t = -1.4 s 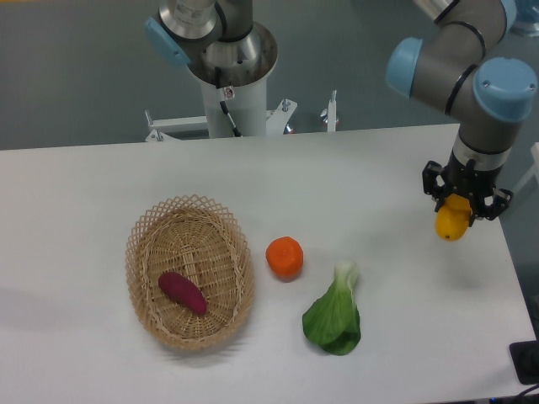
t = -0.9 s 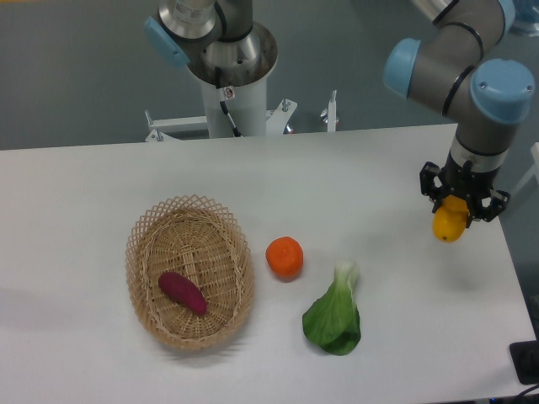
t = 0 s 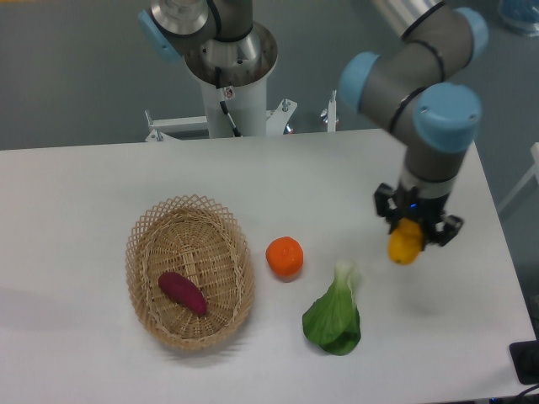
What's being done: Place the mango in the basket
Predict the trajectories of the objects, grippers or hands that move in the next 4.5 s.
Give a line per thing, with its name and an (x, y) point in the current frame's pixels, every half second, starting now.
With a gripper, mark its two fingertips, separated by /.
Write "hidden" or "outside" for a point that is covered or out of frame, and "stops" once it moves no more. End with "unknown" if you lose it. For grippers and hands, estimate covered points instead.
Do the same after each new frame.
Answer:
yellow mango: (408, 237) (332, 243) (265, 234) (213, 232) (185, 240) (174, 241) (166, 238) stops
gripper: (420, 244)/(395, 232) (346, 253)/(324, 239) (270, 244)/(252, 228) (213, 246)/(198, 228) (182, 247)/(166, 225) (182, 250)/(157, 218) (261, 249)/(223, 226) (369, 233)/(326, 212) (434, 243)/(389, 220) (460, 236)/(418, 210)

